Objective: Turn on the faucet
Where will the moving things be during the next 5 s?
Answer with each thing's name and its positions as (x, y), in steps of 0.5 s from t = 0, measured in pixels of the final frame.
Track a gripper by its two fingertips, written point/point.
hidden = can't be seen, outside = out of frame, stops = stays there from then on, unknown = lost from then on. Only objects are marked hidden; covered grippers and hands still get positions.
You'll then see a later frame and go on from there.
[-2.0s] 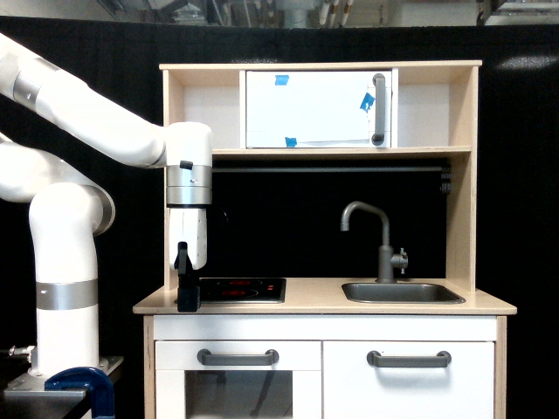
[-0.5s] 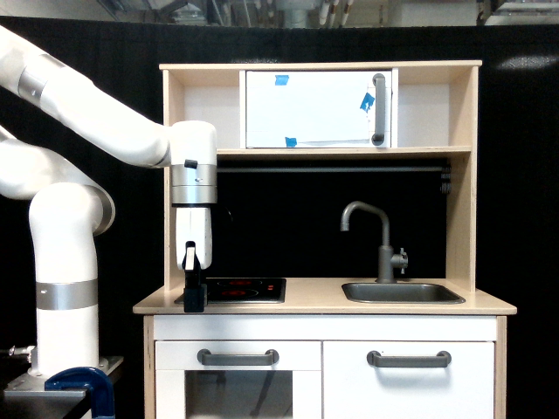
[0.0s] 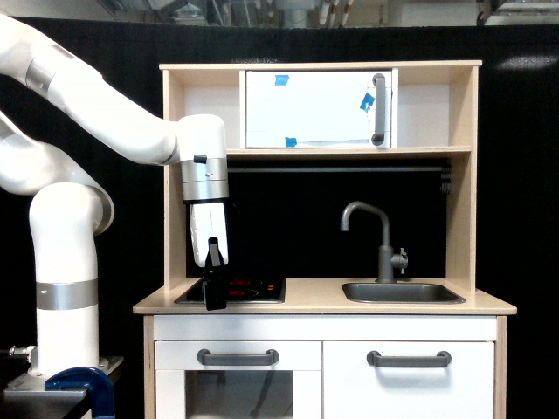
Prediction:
gripper: (209, 295)/(216, 305) (218, 283)/(242, 292) (238, 268)/(270, 275) (257, 257)/(298, 264) (253, 253)/(298, 259) (248, 251)/(292, 255) (250, 248)/(295, 250) (253, 246)/(298, 248) (255, 244)/(300, 246) (264, 234)/(308, 236) (275, 209)/(318, 211)

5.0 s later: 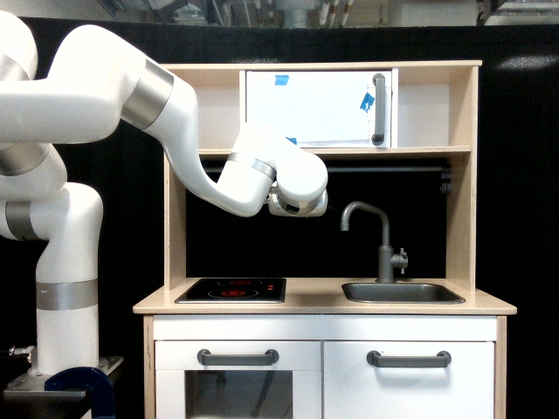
gray toy faucet: (377, 242) (377, 242) (377, 242) (377, 242) (377, 242) (379, 242) (383, 242) (390, 242) stops
gripper: (275, 209)/(318, 211) (279, 204)/(319, 206) (289, 211)/(327, 213) (297, 217)/(334, 218) (304, 215)/(340, 216) (309, 214)/(345, 215) (318, 215)/(355, 216) (340, 216)/(377, 217) (350, 216)/(388, 217) (348, 214)/(386, 215) (329, 211)/(369, 212)

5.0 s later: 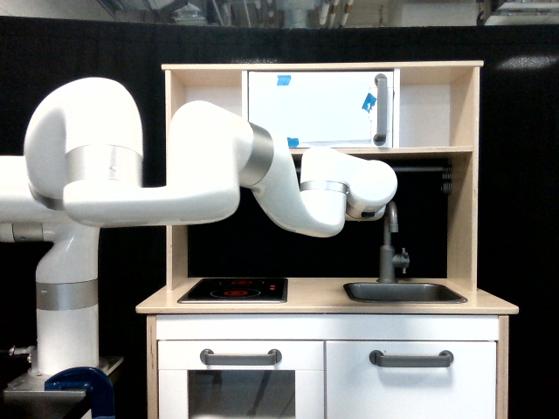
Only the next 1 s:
gripper: (329, 211)/(369, 212) (300, 214)/(343, 215) (288, 219)/(332, 220)

